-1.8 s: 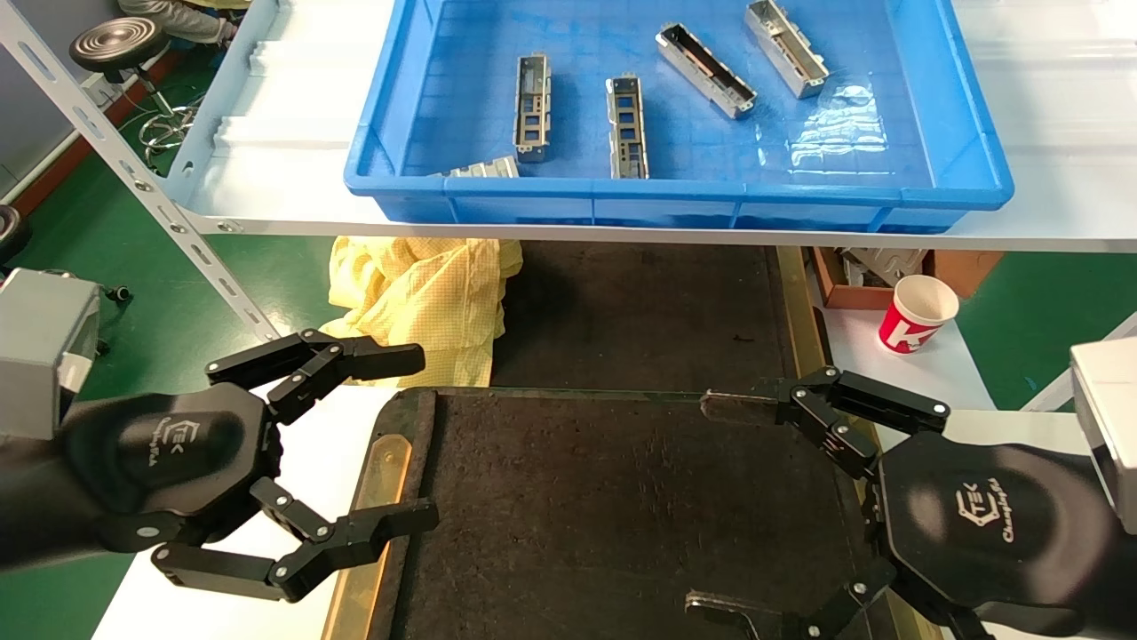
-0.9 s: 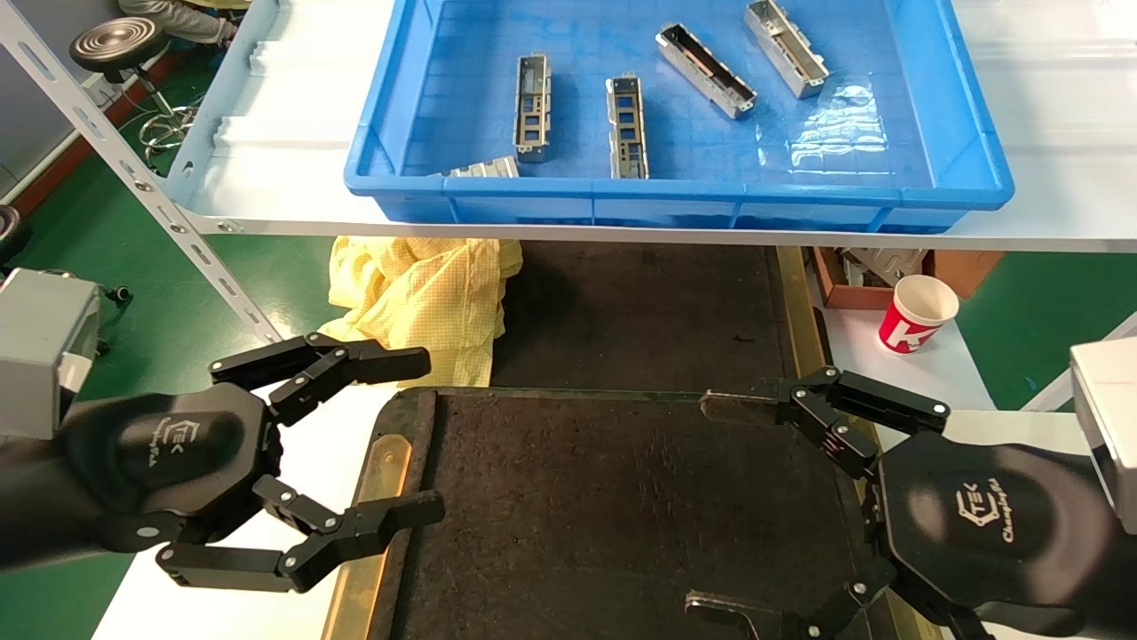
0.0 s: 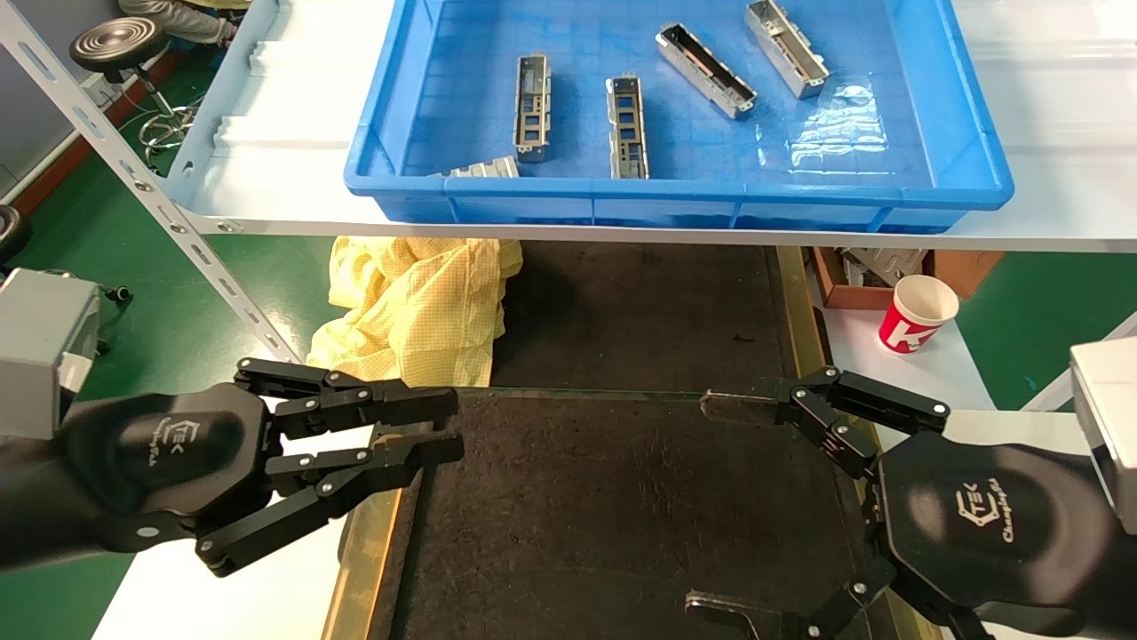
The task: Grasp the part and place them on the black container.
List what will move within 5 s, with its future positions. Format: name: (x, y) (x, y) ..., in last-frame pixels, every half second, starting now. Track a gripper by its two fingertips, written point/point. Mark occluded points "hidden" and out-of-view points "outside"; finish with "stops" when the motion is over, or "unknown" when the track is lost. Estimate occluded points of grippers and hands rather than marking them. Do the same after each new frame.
right gripper: (702, 405)/(686, 604) (714, 270)/(680, 443) outside outside (831, 0)/(751, 27) (840, 15)/(759, 50) (851, 34)/(769, 78) (837, 28)/(759, 71) (855, 27)/(792, 55) (812, 36)/(782, 52) (840, 0)/(812, 0)

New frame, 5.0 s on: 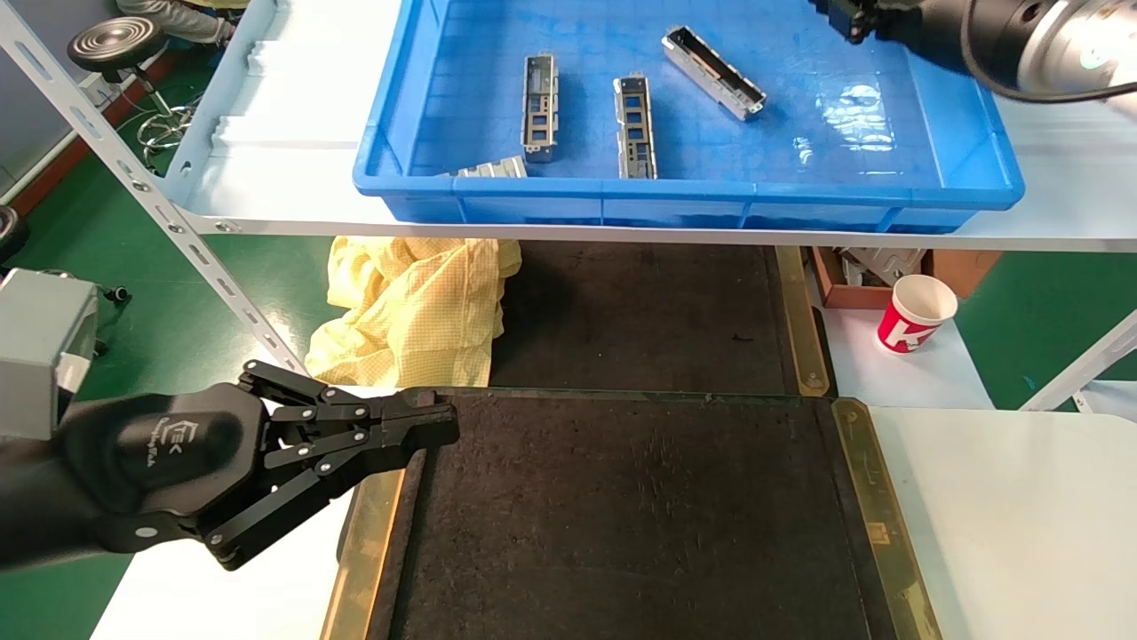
grey metal bracket: hidden (743, 21) (677, 195) (637, 369) (582, 436) (553, 453) (513, 465) (502, 480) (496, 478) (490, 471) (483, 464)
left gripper: (457, 414)/(458, 430) (455, 396)/(462, 450) (439, 371)/(450, 488) (425, 361)/(439, 510) stops
right gripper: (840, 0)/(812, 0) (737, 0)/(718, 12) (699, 179)/(675, 218) (644, 345)/(635, 395) (583, 414)/(579, 458) (553, 432)/(550, 471) (513, 447)/(507, 484) (500, 464)/(493, 498) (498, 464)/(490, 497) (496, 460)/(488, 491) (494, 455)/(485, 485)

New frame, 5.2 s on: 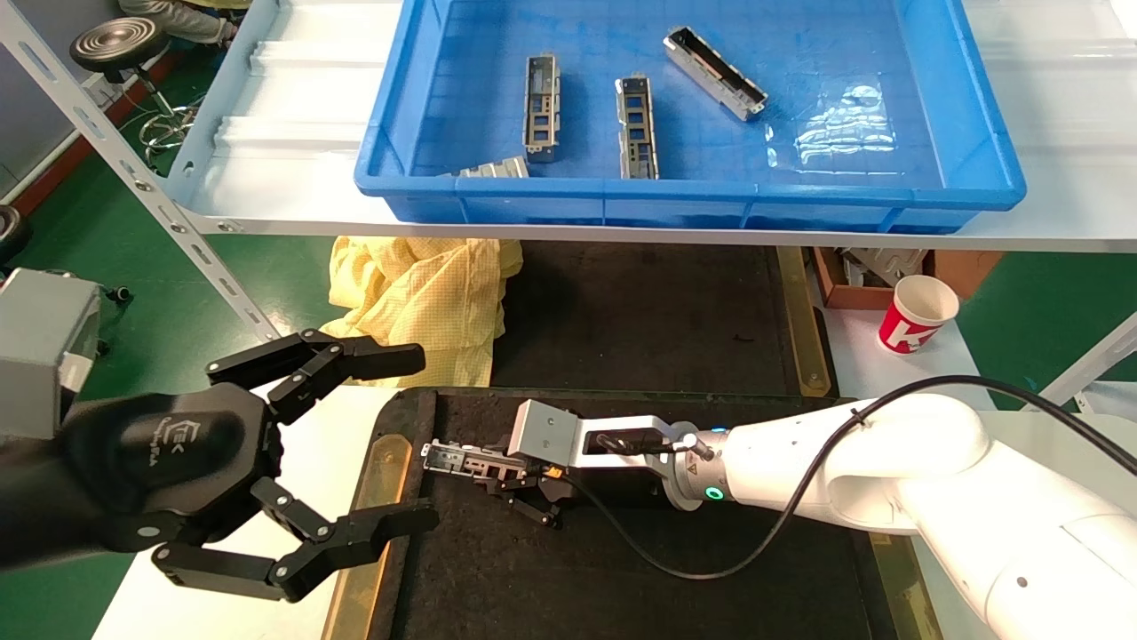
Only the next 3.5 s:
right gripper: (494, 452)/(485, 487) (494, 423)/(478, 482) (506, 380)/(476, 473) (518, 373)/(481, 470) (550, 362)/(510, 469) (595, 349)/(556, 469) (657, 370)/(629, 531) (697, 401)/(679, 598)

